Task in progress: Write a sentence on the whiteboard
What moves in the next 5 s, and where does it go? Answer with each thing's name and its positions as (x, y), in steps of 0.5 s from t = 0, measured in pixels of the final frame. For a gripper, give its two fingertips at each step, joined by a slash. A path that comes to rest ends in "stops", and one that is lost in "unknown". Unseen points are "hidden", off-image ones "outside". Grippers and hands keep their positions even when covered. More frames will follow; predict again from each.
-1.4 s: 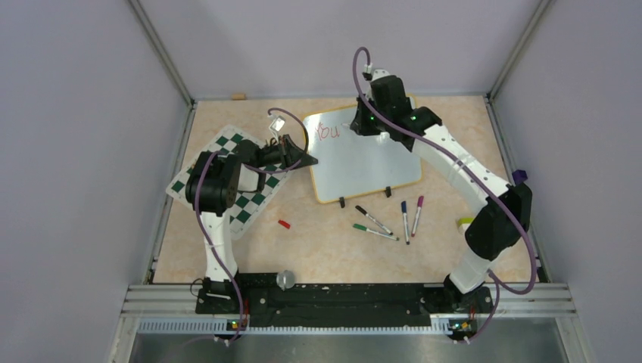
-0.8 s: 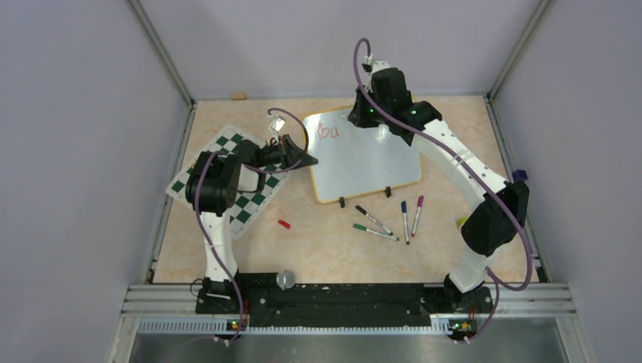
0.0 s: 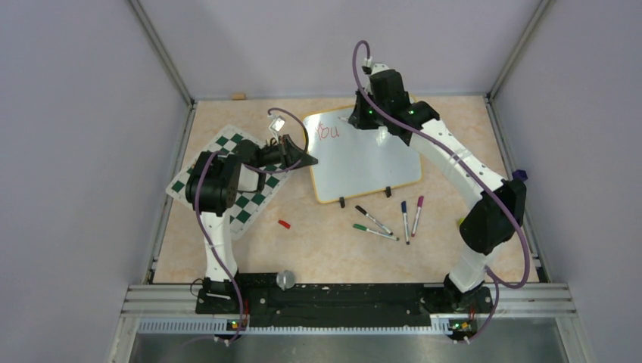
red marker: (349, 120) (352, 123) (355, 127) (353, 127) (351, 126) (352, 125) (354, 133) (353, 134) (353, 129) (355, 125) (357, 125)
robot's right gripper: (352, 120)/(354, 120) (352, 128)/(354, 128) (358, 127)/(359, 127) (355, 128)/(357, 127) (354, 127)/(356, 127) (355, 125)/(357, 125) (357, 134)/(359, 134) (357, 134)/(359, 134) (356, 128)/(358, 128) stops

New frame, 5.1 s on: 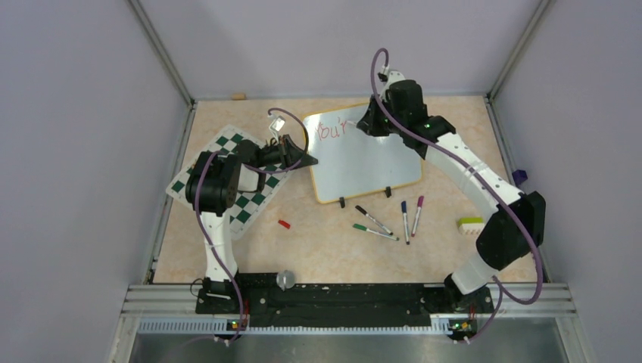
red marker: (358, 125) (359, 126) (359, 127) (360, 128) (361, 127) (362, 125) (360, 125) (361, 129) (364, 131) (376, 118) (379, 120)
robot's right gripper: (360, 124)/(362, 124) (364, 126)/(365, 126) (363, 129)/(365, 129) (363, 129)/(365, 129) (365, 129)/(368, 129) (365, 125)/(367, 125) (363, 124)/(365, 124) (363, 131)/(365, 131) (366, 132)/(368, 132) (378, 118)/(380, 119) (381, 120)/(383, 120)

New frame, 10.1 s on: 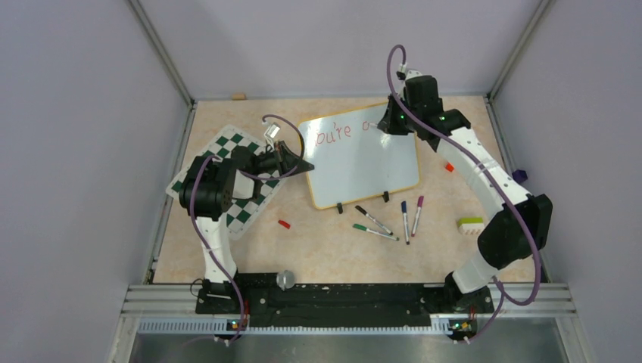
red marker: (378, 125) (378, 124) (381, 128) (373, 139) (351, 154) (338, 159) (332, 166) stops
robot's right gripper: (381, 126)/(383, 126) (381, 124)/(383, 124) (384, 131)/(386, 131) (382, 130)/(384, 129) (348, 153)/(350, 152) (336, 160)/(338, 159) (331, 166)/(333, 164) stops

